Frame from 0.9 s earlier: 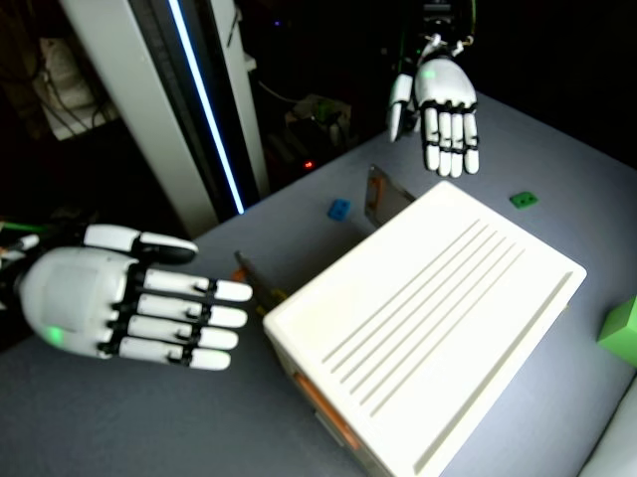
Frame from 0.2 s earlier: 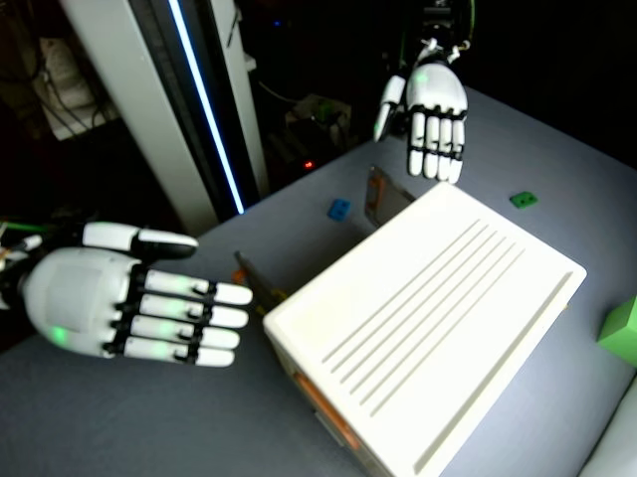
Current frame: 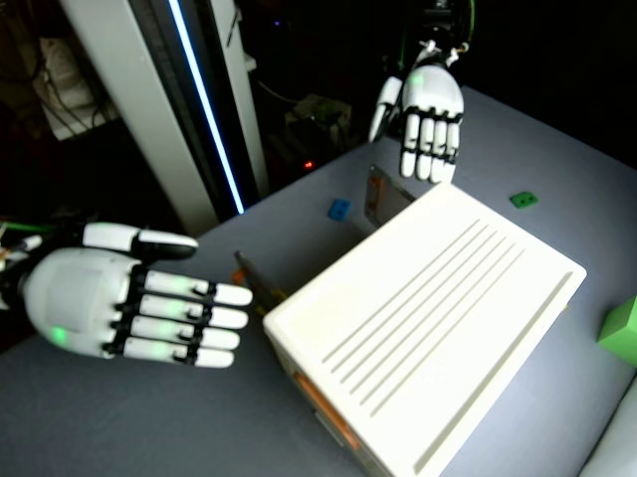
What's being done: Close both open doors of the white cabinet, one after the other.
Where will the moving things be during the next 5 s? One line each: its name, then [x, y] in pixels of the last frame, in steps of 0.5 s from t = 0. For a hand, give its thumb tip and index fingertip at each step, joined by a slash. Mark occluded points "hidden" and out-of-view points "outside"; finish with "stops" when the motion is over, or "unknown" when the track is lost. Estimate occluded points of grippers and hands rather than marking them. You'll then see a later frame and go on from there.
translucent cabinet door with orange handle: [388, 204] [384, 208] [380, 213] [376, 221] hidden hidden hidden hidden hidden hidden hidden
translucent cabinet door with orange handle: [259, 291] [259, 291] [259, 291] [259, 291] [259, 291] [259, 291] [259, 291] [259, 291] [259, 291] [274, 285] [290, 278]
left robot hand: [196, 243]/[251, 296] [196, 245]/[251, 297] [196, 246]/[251, 299] [196, 246]/[251, 299] [197, 245]/[252, 298] [194, 247]/[248, 301] [195, 243]/[250, 295] [198, 241]/[252, 292] [201, 238]/[255, 288] [213, 227]/[270, 271] [225, 216]/[285, 253]
right robot hand: [371, 141]/[406, 177] [362, 145]/[394, 182] [353, 148]/[382, 188] [349, 153]/[375, 193] [347, 159]/[370, 202] [347, 158]/[370, 200] [360, 151]/[391, 191] [388, 145]/[430, 176] [400, 135]/[452, 163] stops

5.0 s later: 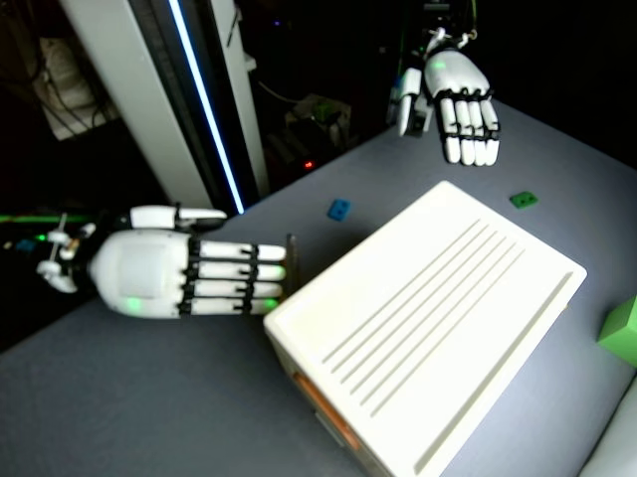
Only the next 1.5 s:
left robot hand: [225, 216]/[285, 253] [237, 213]/[299, 249] [250, 211]/[313, 244] [236, 185]/[304, 216]
right robot hand: [401, 135]/[454, 162] [402, 135]/[453, 162] [402, 135]/[453, 162] [404, 129]/[462, 152]

